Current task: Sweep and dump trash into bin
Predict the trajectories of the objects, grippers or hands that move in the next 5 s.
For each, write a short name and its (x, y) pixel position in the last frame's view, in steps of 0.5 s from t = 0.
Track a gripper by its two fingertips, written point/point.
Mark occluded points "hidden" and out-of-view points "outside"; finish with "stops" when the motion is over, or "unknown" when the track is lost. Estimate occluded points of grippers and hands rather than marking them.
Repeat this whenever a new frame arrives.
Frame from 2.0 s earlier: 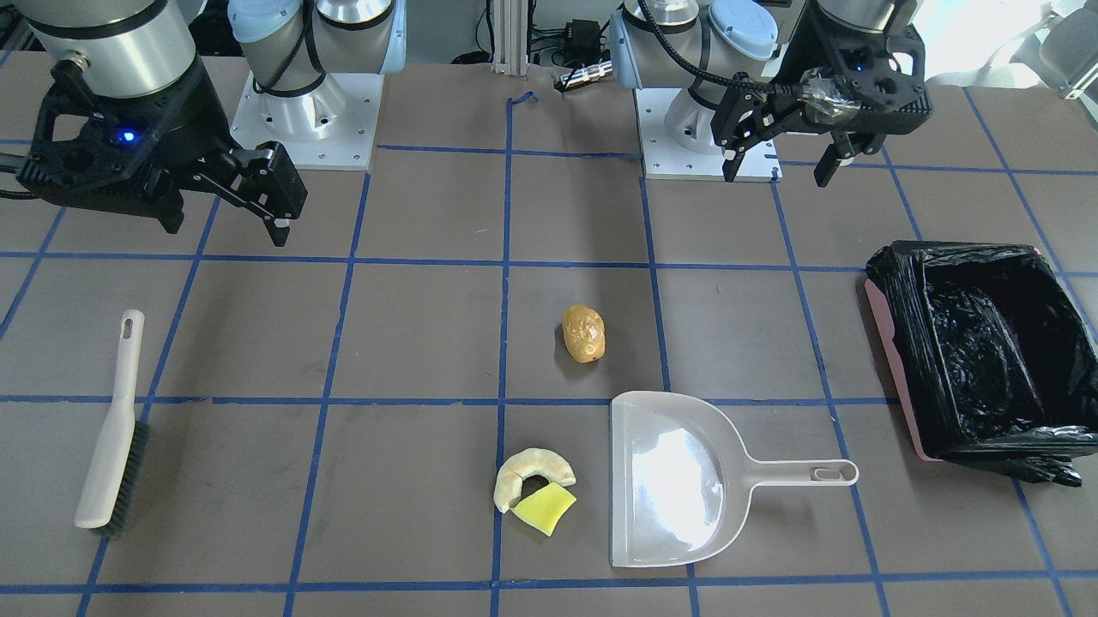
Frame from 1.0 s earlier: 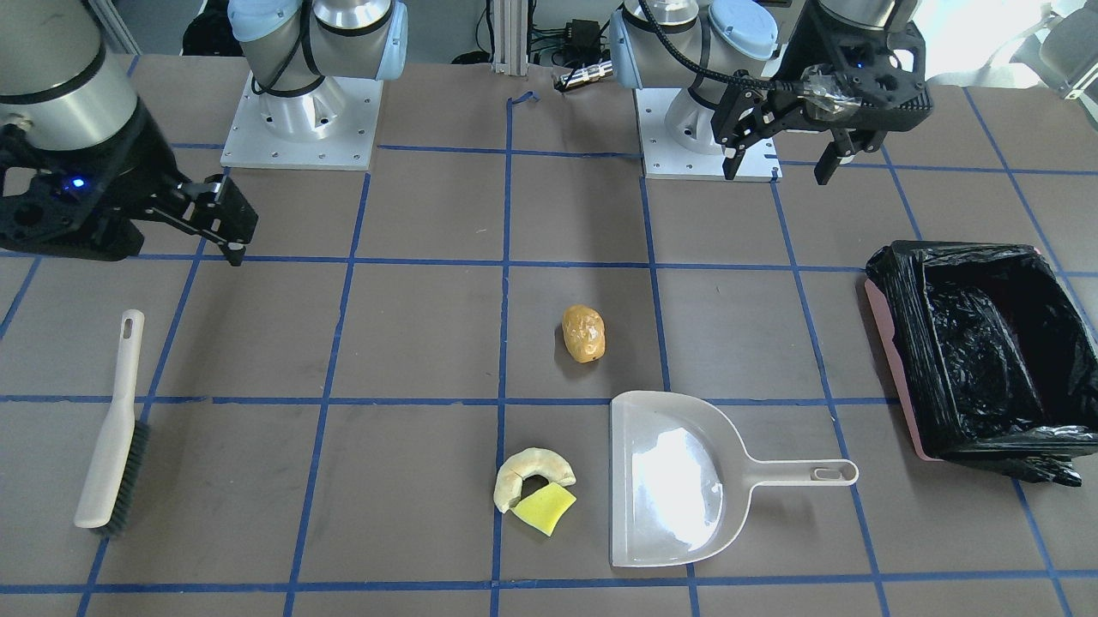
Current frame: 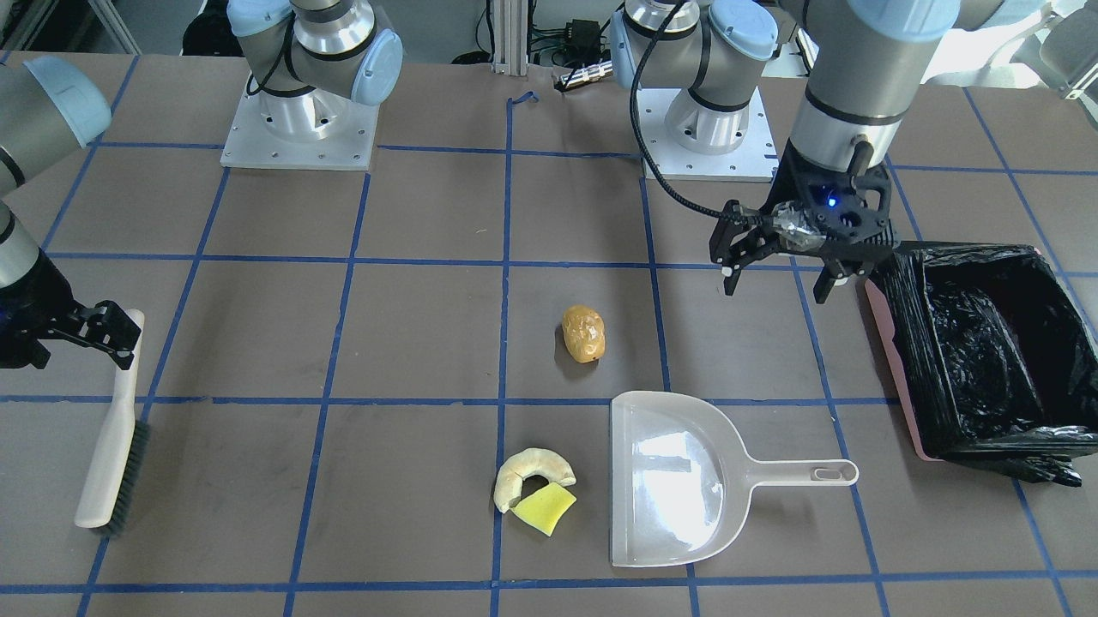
white hand brush: (113, 434) (113, 434) (113, 434) (113, 434) (113, 434) (112, 434) (112, 433) (119, 429) (209, 441) (327, 458) (430, 473)
robot's left gripper: (809, 300)/(727, 292) (793, 360)/(716, 344) (800, 416)/(740, 368) (796, 480)/(772, 413) (786, 501)/(775, 434) (794, 502)/(781, 435) (794, 502)/(785, 458) (793, 498)/(787, 474) stops
robot's right gripper: (127, 365)/(49, 363) (145, 369)/(73, 370) (167, 357)/(101, 362) (162, 357)/(110, 361) (157, 357)/(113, 361) (148, 358)/(125, 360) (139, 359)/(119, 360) (147, 345)/(127, 344) (224, 335)/(204, 333) (361, 361)/(341, 360) (445, 389)/(426, 389)

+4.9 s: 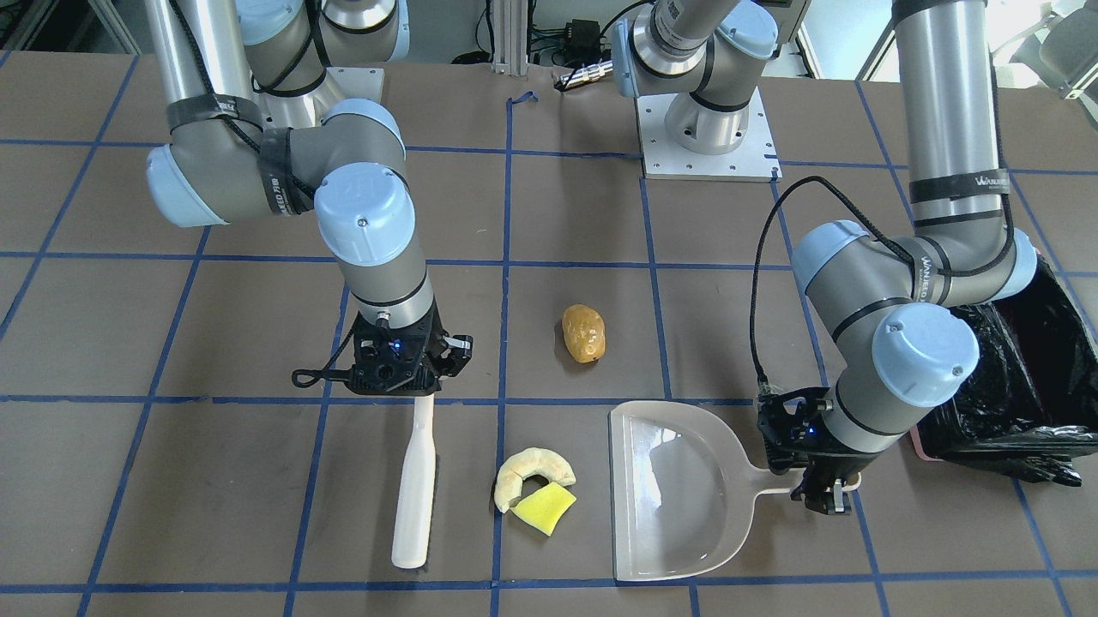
white hand brush: (419, 471) (466, 477) (514, 482) (558, 479) (598, 468) (616, 457) (567, 446) (536, 427) (543, 387) (550, 348) (562, 317)
white dustpan: (702, 488) (702, 488) (702, 488) (702, 488) (702, 488) (703, 487) (709, 480) (711, 460) (703, 412) (694, 363) (689, 326)
pale curved peel piece: (530, 471) (550, 469) (570, 466) (593, 460) (621, 452) (643, 444) (646, 440) (647, 423) (642, 378) (637, 333) (634, 299)
yellow sponge piece: (544, 509) (570, 508) (596, 508) (623, 508) (653, 510) (676, 509) (681, 503) (683, 484) (676, 435) (670, 386) (668, 350)
robot's left gripper: (793, 498)/(788, 475) (793, 498)/(788, 475) (793, 498)/(788, 475) (793, 498)/(788, 475) (793, 498)/(788, 475) (793, 498)/(788, 475) (794, 498)/(789, 474) (820, 476)/(815, 453) (806, 395)/(803, 374) (777, 339)/(774, 321) (766, 339)/(764, 321)
robot's right gripper: (436, 383)/(416, 383) (480, 402)/(461, 401) (528, 402)/(511, 400) (590, 400)/(572, 398) (639, 387)/(621, 385) (661, 377)/(643, 374) (617, 369)/(598, 366) (539, 330)/(520, 328) (511, 255)/(494, 252) (553, 242)/(537, 240) (583, 254)/(567, 252)

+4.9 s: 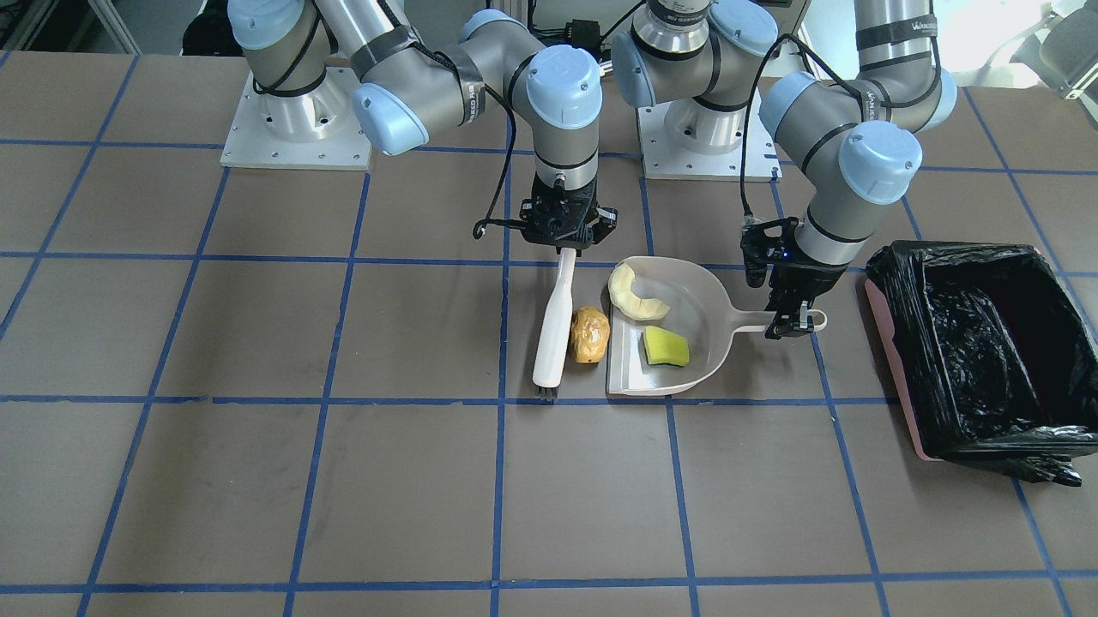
white hand brush: (556, 317) (581, 316) (606, 314) (581, 331) (501, 367) (422, 404) (244, 424) (112, 441) (89, 449) (87, 452) (97, 451)
white dustpan: (688, 326) (691, 329) (693, 332) (704, 335) (723, 336) (742, 338) (874, 318) (990, 293) (1066, 257) (1096, 252) (1096, 265)
brown potato: (588, 334) (633, 327) (677, 321) (709, 317) (726, 316) (744, 315) (869, 292) (983, 263) (1067, 219) (1057, 241) (991, 302)
pale curved peel piece: (633, 298) (638, 302) (643, 306) (651, 307) (662, 303) (674, 300) (797, 284) (912, 264) (1001, 234) (1002, 245) (949, 280)
yellow sponge piece: (666, 348) (677, 355) (687, 362) (703, 366) (723, 369) (742, 372) (879, 347) (976, 329) hidden hidden (1086, 302)
robot's left gripper: (767, 338)/(764, 321) (767, 340)/(764, 323) (773, 344)/(770, 327) (782, 350)/(779, 333) (784, 353)/(781, 335) (829, 353)/(822, 333) (965, 330)/(950, 310) outside/(1081, 260) outside outside outside
robot's right gripper: (578, 251)/(561, 249) (604, 259)/(589, 257) (638, 253)/(621, 251) (643, 252)/(627, 250) (599, 261)/(581, 259) (466, 306)/(447, 304) (275, 351)/(254, 348) (137, 355)/(117, 353) (113, 372)/(93, 370) (132, 372)/(113, 370) (137, 371)/(118, 370)

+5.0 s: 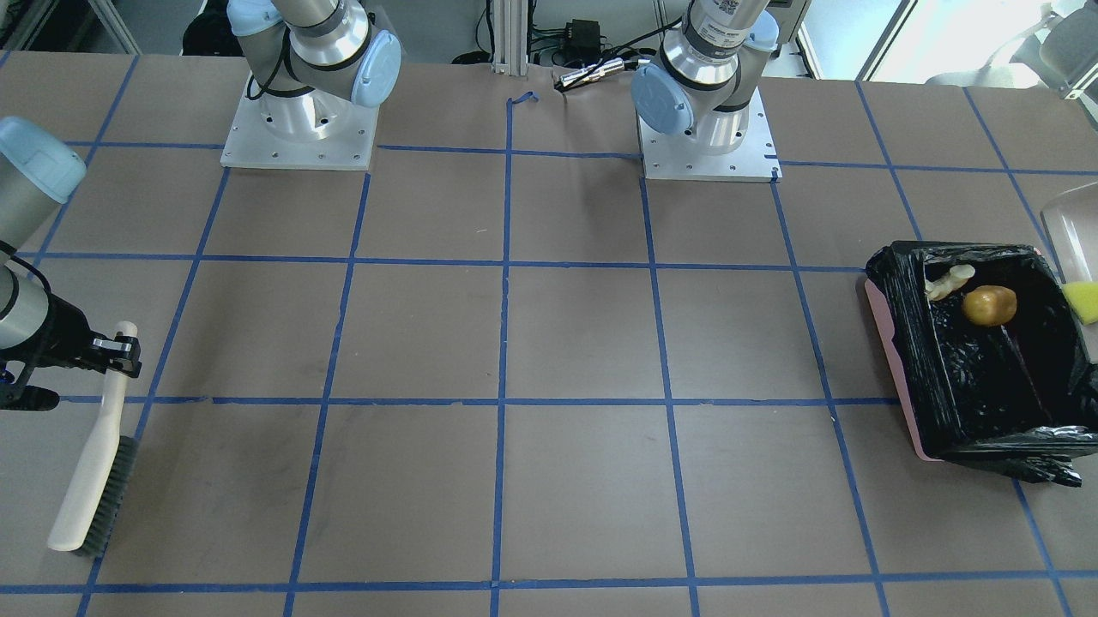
white hand brush: (98, 451) (104, 450) (109, 448) (113, 446) (118, 442) stops
white dustpan: (1096, 266) (1096, 250) (1092, 294) (1049, 374) (881, 440) (778, 474) (731, 479) (720, 483) (716, 487) stops
brown potato: (988, 305) (1003, 320) (1009, 326) (1010, 326) hidden hidden hidden hidden hidden (1010, 326) (1010, 326)
yellow sponge piece: (1086, 302) (1005, 346) (975, 366) (978, 368) hidden hidden hidden hidden hidden hidden hidden
robot's left gripper: outside outside outside outside (1021, 469)/(1011, 444) (853, 496)/(848, 471) (820, 503)/(816, 479) (808, 507)/(803, 483) (805, 508)/(800, 484) (801, 509)/(791, 471) (805, 489)/(789, 428)
robot's right gripper: (137, 371)/(118, 370) (141, 371)/(122, 370) (148, 370)/(129, 369) (151, 369)/(130, 368) (159, 368)/(119, 367) (148, 366)/(100, 365) (130, 353)/(56, 354) (215, 326)/(126, 332) (280, 290)/(191, 300) (280, 243)/(186, 249) (279, 234)/(184, 238)

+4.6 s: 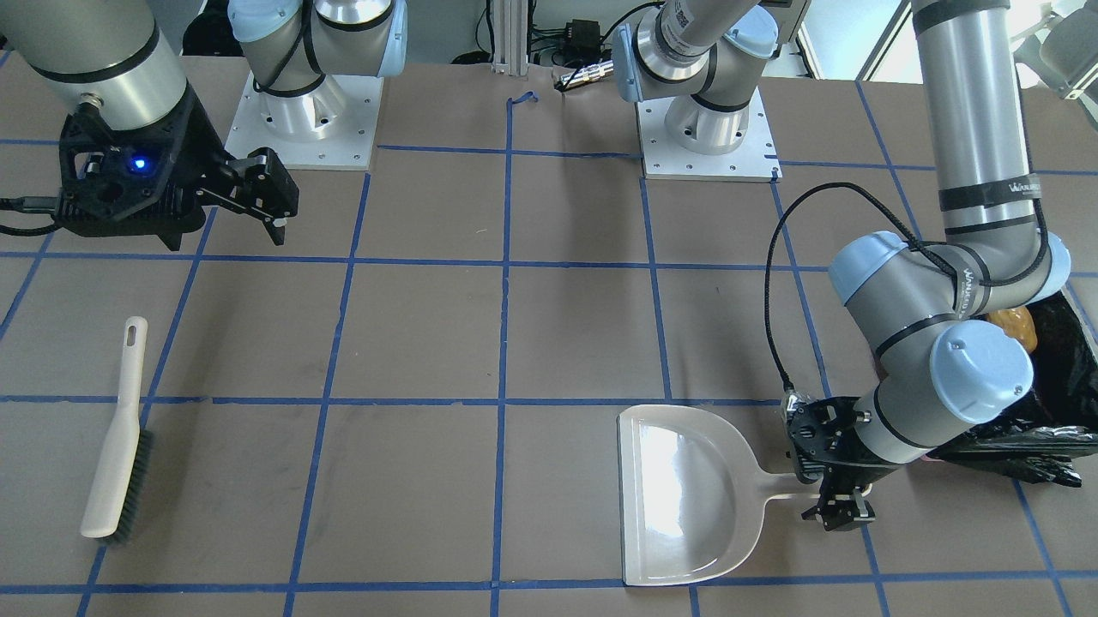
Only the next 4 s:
robot's left gripper: (801, 512)/(788, 464) (811, 472)/(793, 410) (818, 329)/(789, 270) (809, 234)/(756, 175) (820, 215)/(742, 177) (782, 200)/(697, 186) (765, 199)/(681, 192) (797, 207)/(713, 210) (801, 209)/(718, 213)

